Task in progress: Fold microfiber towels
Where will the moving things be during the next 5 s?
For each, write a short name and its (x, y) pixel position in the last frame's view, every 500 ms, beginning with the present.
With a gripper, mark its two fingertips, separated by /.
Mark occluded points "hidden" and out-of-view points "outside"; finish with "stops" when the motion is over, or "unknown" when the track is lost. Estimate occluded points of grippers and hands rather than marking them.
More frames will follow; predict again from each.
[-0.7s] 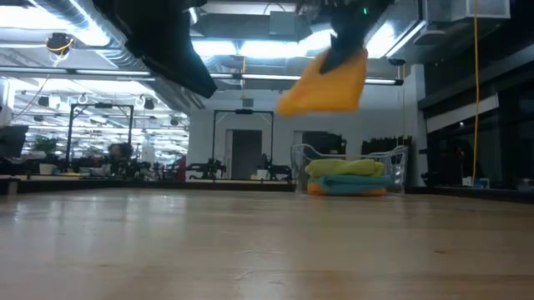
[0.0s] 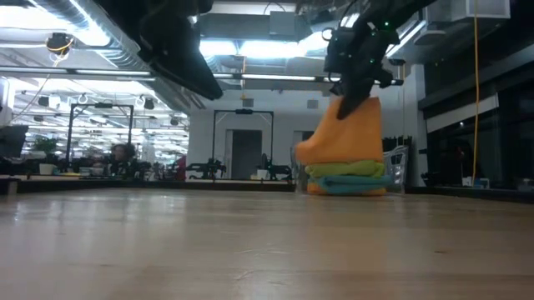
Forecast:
orange microfiber towel: (344, 134) (340, 145) (337, 156) (335, 161) (335, 162) (335, 164) (335, 166) (343, 166) (348, 167) stops
clear plastic bin: (350, 170) (350, 170) (350, 170) (350, 170) (350, 170) (350, 170) (350, 170) (357, 171) stops
yellow-green microfiber towel: (345, 169) (345, 171) (346, 172) (346, 172) (346, 172) (346, 172) (344, 172) (354, 172) (358, 173) stops
blue microfiber towel: (354, 184) (354, 185) (354, 185) (354, 185) (354, 185) (354, 185) (354, 184) (362, 185) (366, 186) stops
orange microfiber towel: (346, 189) (346, 189) (346, 189) (346, 189) (346, 189) (346, 189) (346, 189) (355, 190) stops
robot's left gripper: (216, 98)/(220, 97) (217, 100)/(222, 99) (217, 100)/(222, 99) (217, 100)/(222, 99) (209, 111)/(213, 112) (199, 124)/(204, 126) (200, 124)/(204, 126) (199, 126)/(203, 127) (199, 125)/(203, 127) (199, 125)/(203, 127) (198, 112)/(201, 112)
robot's right gripper: (337, 118)/(336, 118) (336, 133)/(336, 133) (336, 147)/(332, 144) (340, 144)/(340, 138) (311, 157)/(318, 156) (316, 143)/(324, 143) (312, 174)/(321, 174) (335, 150)/(345, 149) (364, 178)/(373, 174) (364, 129)/(373, 127) (370, 95)/(378, 101)

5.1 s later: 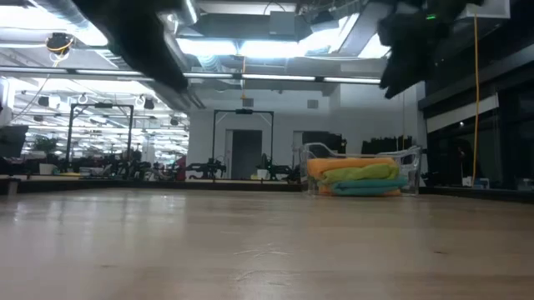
robot's left gripper: (188, 93)/(190, 91) (164, 71)/(159, 60) (153, 81)/(147, 72) stops
robot's right gripper: (378, 90)/(384, 98) (398, 79)/(394, 98) (409, 105)/(404, 117) stops

